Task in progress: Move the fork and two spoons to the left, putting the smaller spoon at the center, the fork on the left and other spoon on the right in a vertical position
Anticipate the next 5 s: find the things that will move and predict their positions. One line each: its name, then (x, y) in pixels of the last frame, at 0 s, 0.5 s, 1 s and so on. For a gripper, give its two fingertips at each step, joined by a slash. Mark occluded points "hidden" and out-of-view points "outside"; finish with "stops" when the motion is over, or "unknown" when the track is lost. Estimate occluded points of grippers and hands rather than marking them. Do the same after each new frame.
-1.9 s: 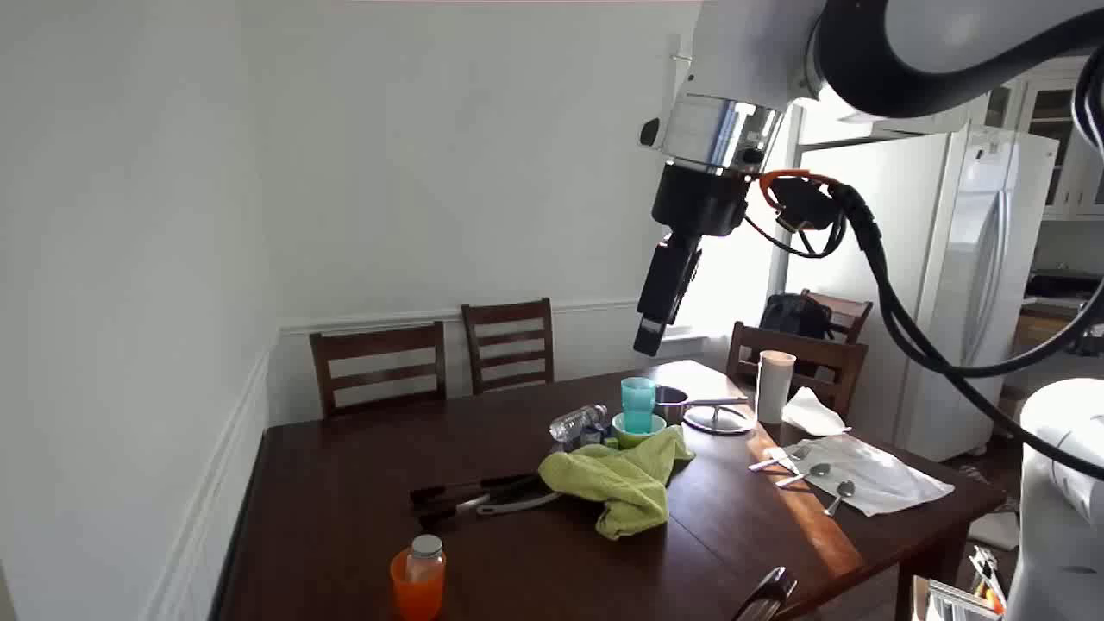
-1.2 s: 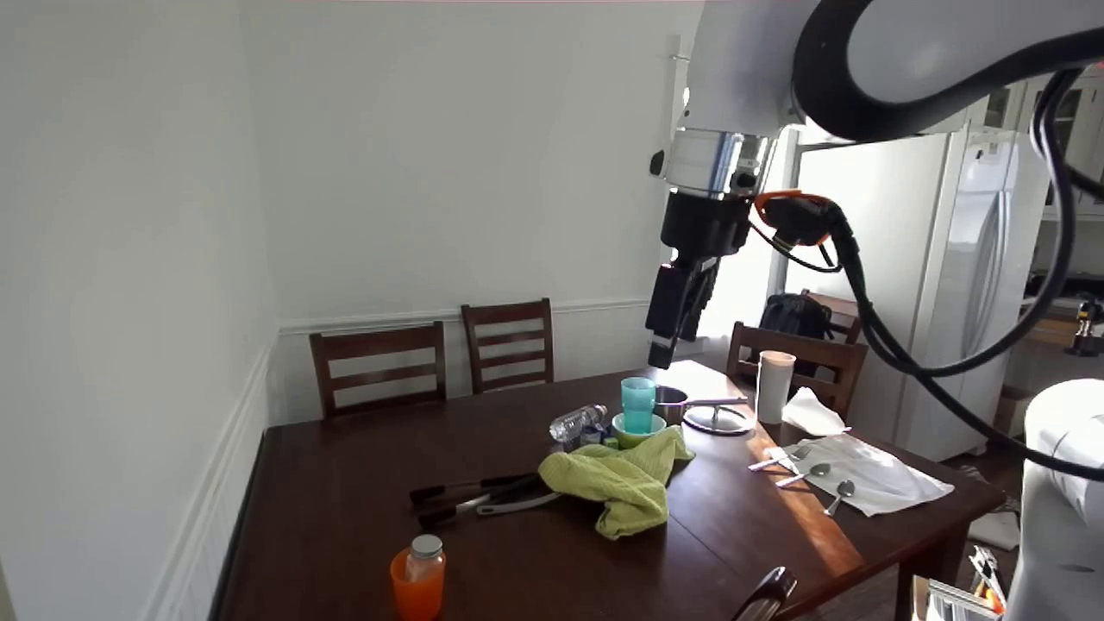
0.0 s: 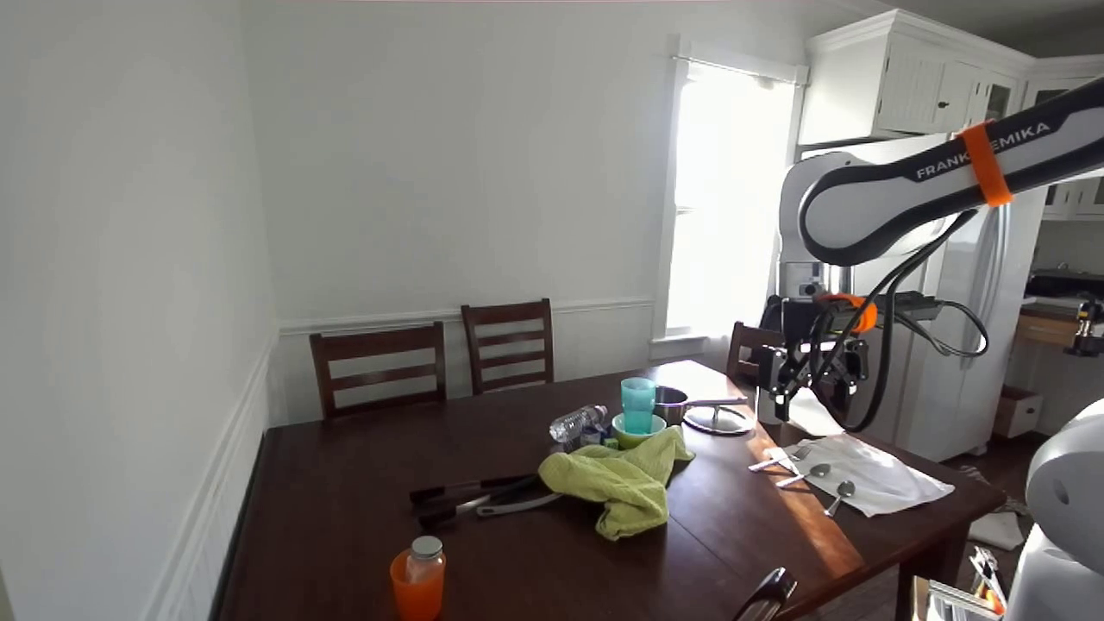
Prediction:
gripper: (838, 408)/(784, 416) (847, 412)/(789, 419) (875, 436)/(816, 436) (884, 453)/(827, 449) (887, 460)/(830, 453) (880, 472)/(827, 457) (875, 486)/(824, 471) (875, 491)/(825, 476) (871, 504)/(823, 489) (862, 508)/(826, 497) (848, 507)/(837, 503)

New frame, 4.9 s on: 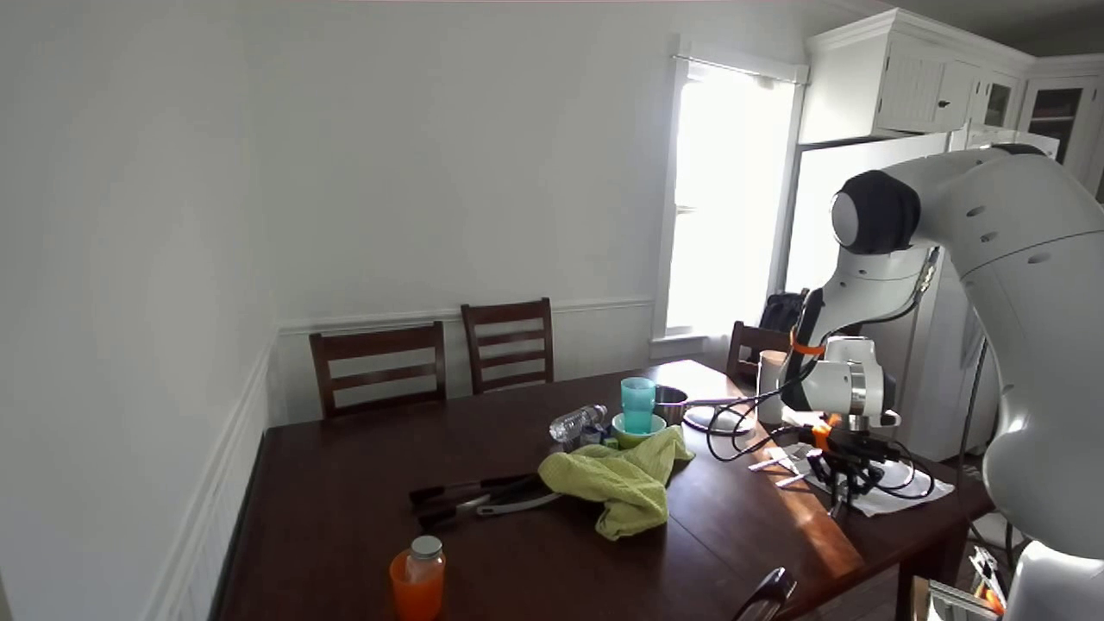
small metal spoon: (840, 497) (838, 498) (821, 503) (803, 509) (785, 514) (779, 517) stops
gripper: (850, 507)/(835, 502) (842, 505)/(837, 504) (829, 497)/(824, 496) (804, 500)/(800, 499) (785, 515)/(781, 516) (780, 523)/(776, 523) (787, 525)/(772, 527) (809, 491)/(770, 491) (823, 473)/(778, 465) stops

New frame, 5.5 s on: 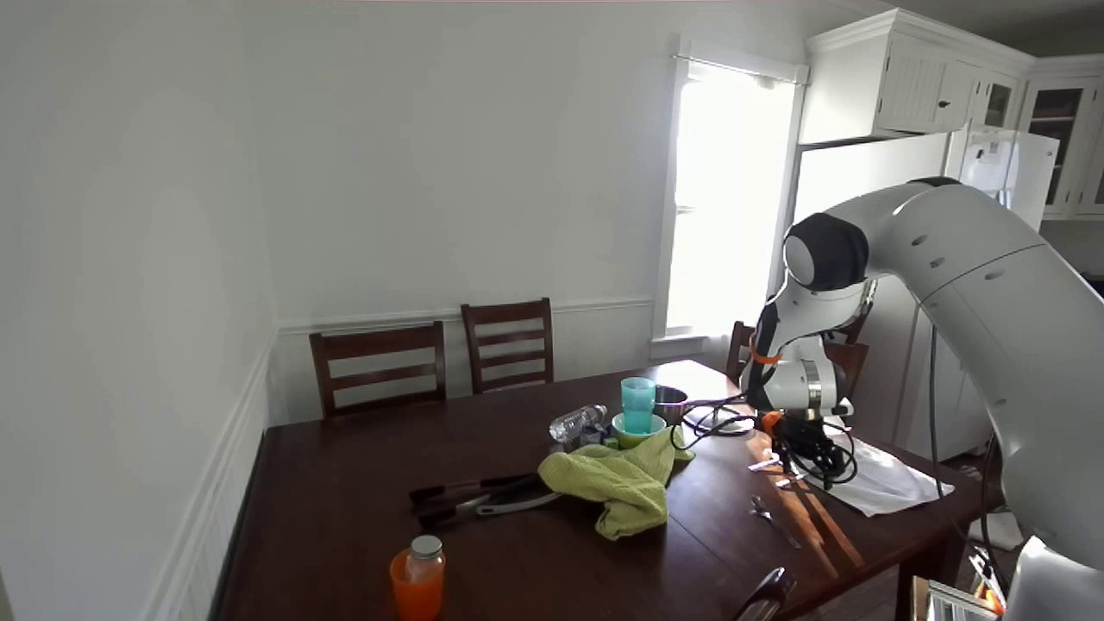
large metal spoon: (806, 476) (806, 476) (804, 476) (802, 477) (799, 477) (797, 480) (795, 492) (794, 505) (792, 516) stops
gripper: (826, 487)/(789, 472) (812, 482)/(789, 472) (800, 478)/(795, 476) (802, 474)/(797, 473) (804, 476)/(798, 475) (797, 487)/(791, 486) (794, 497)/(790, 498) (800, 508)/(796, 509) (802, 515)/(793, 518) (813, 489)/(783, 493) (804, 459)/(762, 454)

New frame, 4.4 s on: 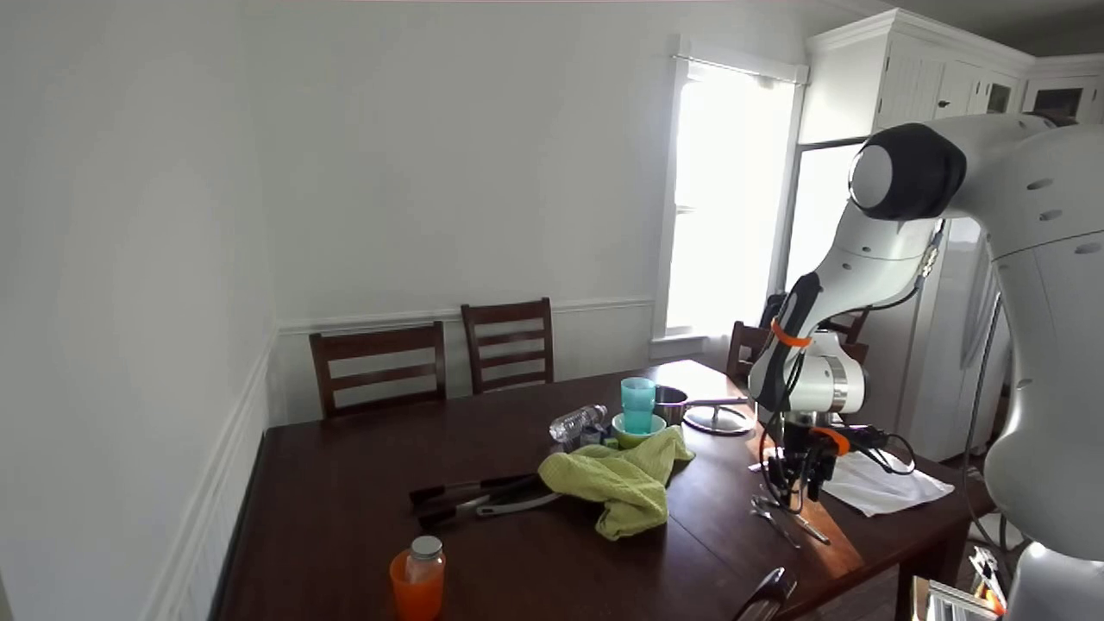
metal fork: (780, 459) (780, 459) (780, 459) (780, 459) (780, 460) (779, 461) (779, 458) (781, 451) (776, 452) (773, 453) (755, 469)
gripper: (811, 499)/(786, 503) (809, 460)/(767, 457) (790, 465)/(749, 455) (794, 468)/(759, 453) (787, 471)/(768, 459) (776, 466)/(772, 464) (776, 465)/(771, 462) (780, 456)/(774, 453) (779, 457)/(772, 456) (779, 458)/(773, 456) (750, 465)/(743, 464)

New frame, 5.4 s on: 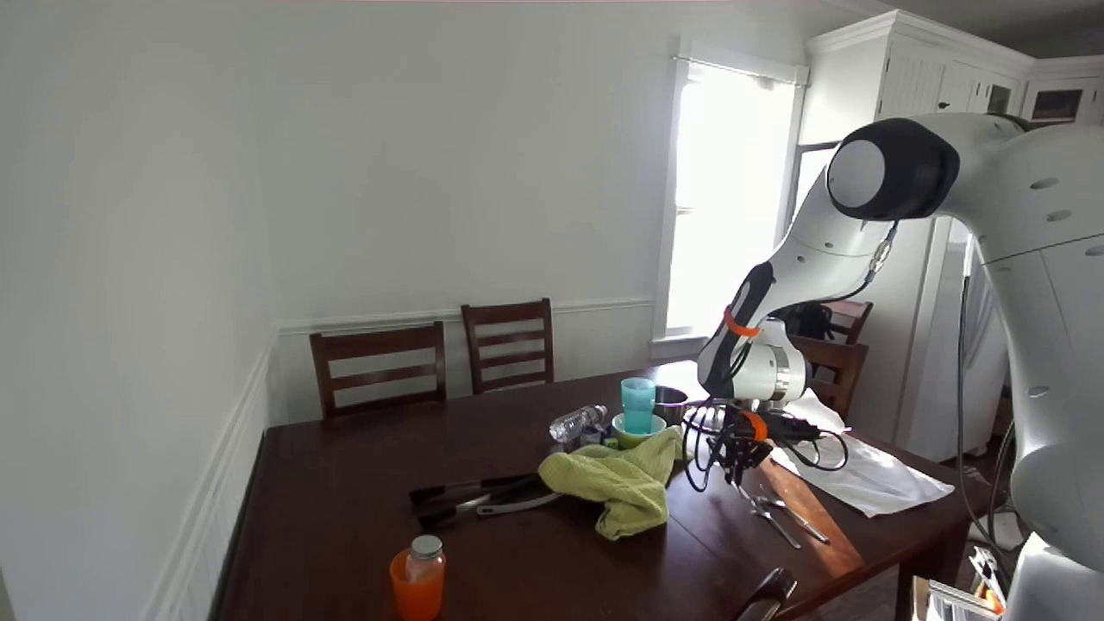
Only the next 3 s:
metal fork: (737, 485) (742, 497) (740, 507) (745, 515) stops
gripper: (736, 481)/(729, 481) (747, 499)/(740, 500) (753, 516)/(747, 517) (759, 524)/(754, 525) (762, 532)/(756, 534) (765, 511)/(741, 517) (794, 460)/(764, 471)

